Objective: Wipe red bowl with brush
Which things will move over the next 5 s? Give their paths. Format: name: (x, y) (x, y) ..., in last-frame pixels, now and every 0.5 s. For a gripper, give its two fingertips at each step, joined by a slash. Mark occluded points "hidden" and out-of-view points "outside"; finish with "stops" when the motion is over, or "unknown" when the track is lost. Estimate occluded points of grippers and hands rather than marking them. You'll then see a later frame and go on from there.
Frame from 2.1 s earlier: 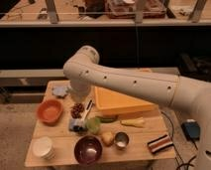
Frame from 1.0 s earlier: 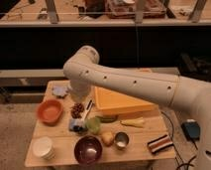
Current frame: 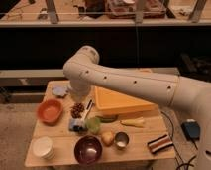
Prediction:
robot's right gripper: (81, 103)/(74, 101) (81, 102)/(74, 101) (81, 107)/(74, 106) (83, 121)/(68, 120) (86, 124)/(63, 122) (87, 125)/(64, 121) (87, 123)/(65, 119) (83, 120)/(69, 117) (83, 120)/(68, 117) (86, 122)/(67, 119) (87, 123)/(68, 121)

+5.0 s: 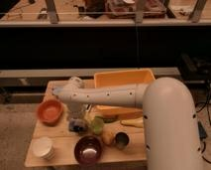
white dish brush with black bristles: (83, 117) (83, 118) (83, 118) (83, 117) (84, 115) (82, 106) (71, 98) (61, 96) (55, 97) (50, 98) (46, 100)
green cup: (97, 126) (99, 126) (102, 127) stops
robot's right gripper: (87, 123)/(68, 121) (88, 125)/(69, 122) (88, 127)/(69, 124) (84, 128)/(73, 126) (82, 125)/(78, 124) (82, 116)/(77, 116) (71, 108)/(66, 107) (57, 106)/(52, 106) (56, 107)/(51, 107) (46, 108)/(41, 108) (44, 110)/(39, 110)

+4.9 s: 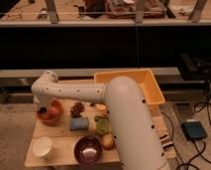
white dish brush with black bristles: (46, 99) (46, 101) (49, 104) (54, 102) (49, 99) (42, 98) (40, 103) (46, 105) (50, 101) (46, 98) (42, 97)
robot's right gripper: (44, 109)/(39, 110) (45, 111)/(40, 112) (48, 114)/(43, 114) (53, 111)/(48, 111) (48, 107)/(43, 107) (40, 106)/(35, 107) (39, 112)/(34, 113) (46, 115)/(41, 116) (51, 111)/(46, 112) (50, 106)/(45, 106) (42, 106)/(37, 107)

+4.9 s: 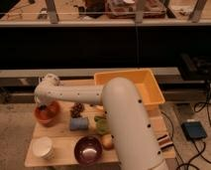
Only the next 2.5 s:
white dish brush with black bristles: (42, 96) (40, 101) (44, 103) (47, 103) (45, 103) (43, 103)
robot's right gripper: (44, 105)/(39, 106) (40, 111)/(34, 112) (45, 115)/(40, 116) (50, 110)/(45, 111) (41, 107)/(36, 108) (43, 113)/(38, 114)

